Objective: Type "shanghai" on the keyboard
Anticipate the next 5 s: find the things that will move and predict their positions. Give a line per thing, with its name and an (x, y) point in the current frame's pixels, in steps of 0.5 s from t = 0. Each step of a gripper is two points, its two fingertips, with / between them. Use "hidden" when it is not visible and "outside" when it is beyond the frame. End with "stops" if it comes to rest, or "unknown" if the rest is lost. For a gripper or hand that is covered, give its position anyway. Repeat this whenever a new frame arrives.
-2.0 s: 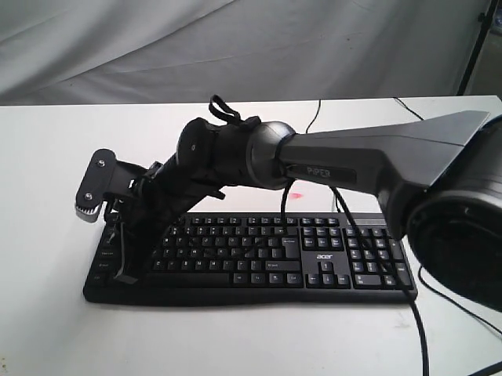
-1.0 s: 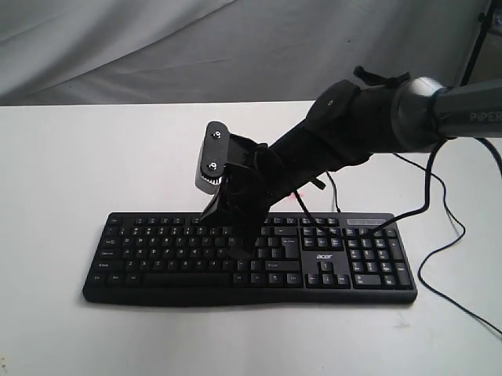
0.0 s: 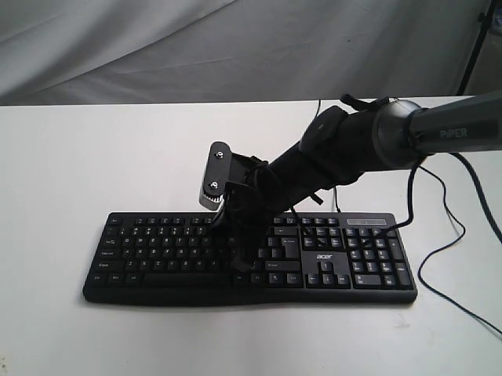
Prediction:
robot's right gripper: (212, 235)/(212, 235) (213, 236)/(213, 236) (213, 237)/(213, 237) (210, 237)/(210, 237) (213, 241)/(213, 241) (213, 241)/(213, 241) (213, 239)/(213, 239) (210, 227)/(210, 227) (208, 214)/(208, 214) (211, 83)/(211, 83) outside

